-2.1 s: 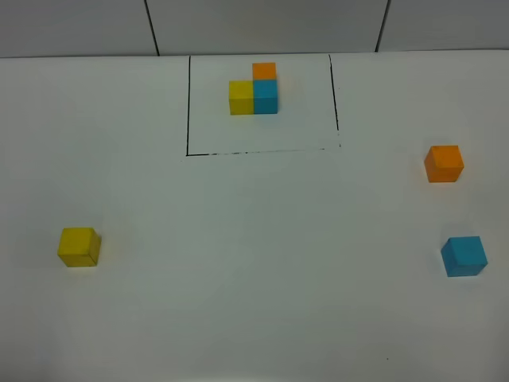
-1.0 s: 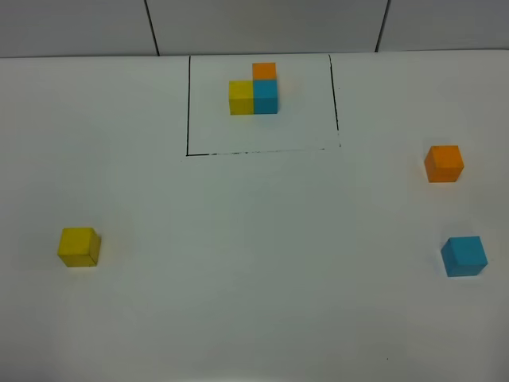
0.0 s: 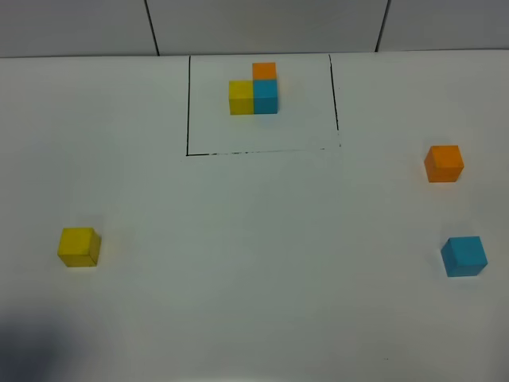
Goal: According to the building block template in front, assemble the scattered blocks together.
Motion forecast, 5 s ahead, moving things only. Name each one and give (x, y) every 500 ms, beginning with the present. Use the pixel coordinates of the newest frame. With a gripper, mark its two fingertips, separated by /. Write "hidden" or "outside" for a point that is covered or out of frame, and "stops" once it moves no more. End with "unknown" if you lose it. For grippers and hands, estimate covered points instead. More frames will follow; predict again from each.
yellow cube: (80, 247) (80, 247) (80, 247) (80, 247) (80, 247) (80, 247) (80, 247) (84, 242) (96, 232) (146, 222) (222, 211)
left gripper: outside outside outside (86, 239)/(19, 243) (93, 251)/(28, 254) (98, 260)/(36, 263) (101, 259)/(44, 257) (100, 254)/(58, 246) (106, 244)/(79, 231) (151, 238)/(138, 216) (225, 234)/(220, 204)

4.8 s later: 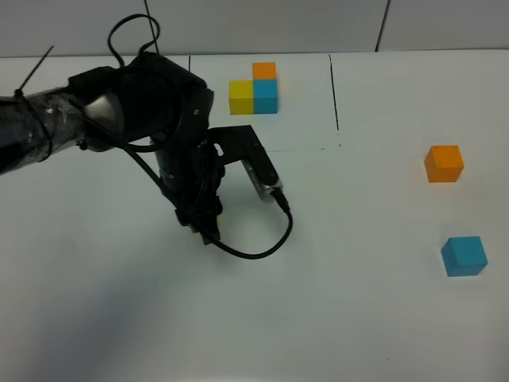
yellow cube: (205, 216) (247, 205) (257, 220) (263, 226) (265, 228) (265, 230) stops
left gripper: (208, 237)/(203, 208) (249, 229)/(245, 197) (258, 243)/(255, 211) (262, 250)/(263, 217) (262, 251)/(264, 218) (261, 253)/(264, 219) (256, 253)/(262, 214) (249, 248)/(256, 203) (178, 193)/(172, 160) (107, 139)/(89, 118) (22, 105)/(10, 94)

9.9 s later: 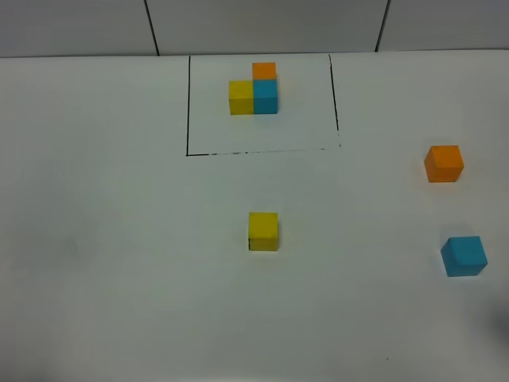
blue cube: (464, 256) (464, 256) (464, 256) (464, 255) (450, 242) (362, 213) (324, 225) (308, 234) (302, 235) (295, 234) (290, 234)
right gripper: outside outside (434, 262)/(501, 253) (431, 273)/(495, 266) (438, 262)/(465, 244) (365, 234)/(364, 203) (328, 245)/(327, 215) (312, 253)/(311, 222) (306, 254)/(305, 223) (300, 255)/(298, 224) (296, 255)/(294, 224)

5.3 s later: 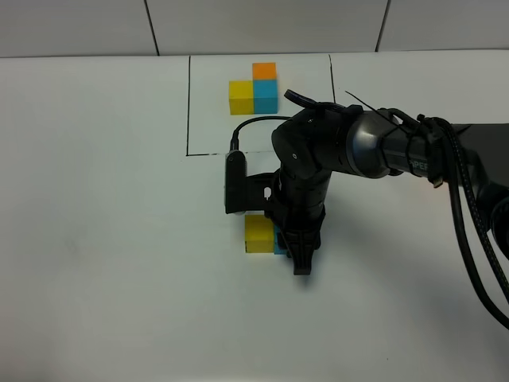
right gripper: (295, 255)/(293, 224) (295, 255)/(293, 223) (302, 231)/(308, 210) (309, 206)/(323, 196) (317, 181)/(337, 183) (345, 170)/(387, 162) (374, 158)/(437, 140) (419, 146)/(481, 133) (432, 147)/(497, 141) (424, 156)/(487, 151) (414, 165)/(475, 159)

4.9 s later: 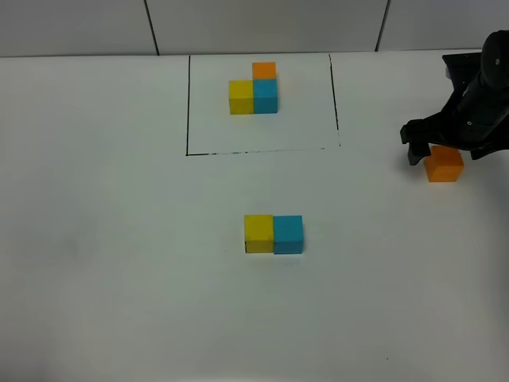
orange cube: (444, 164) (444, 164) (445, 160) (380, 155) (311, 175) (294, 199) (292, 203) (284, 205) stops
right gripper: (414, 164)/(475, 158) (414, 169)/(474, 163) (426, 164)/(464, 159) (362, 156)/(399, 152) (292, 177)/(329, 171) (276, 201)/(312, 198) (274, 206)/(309, 203) (266, 211)/(302, 208) stops

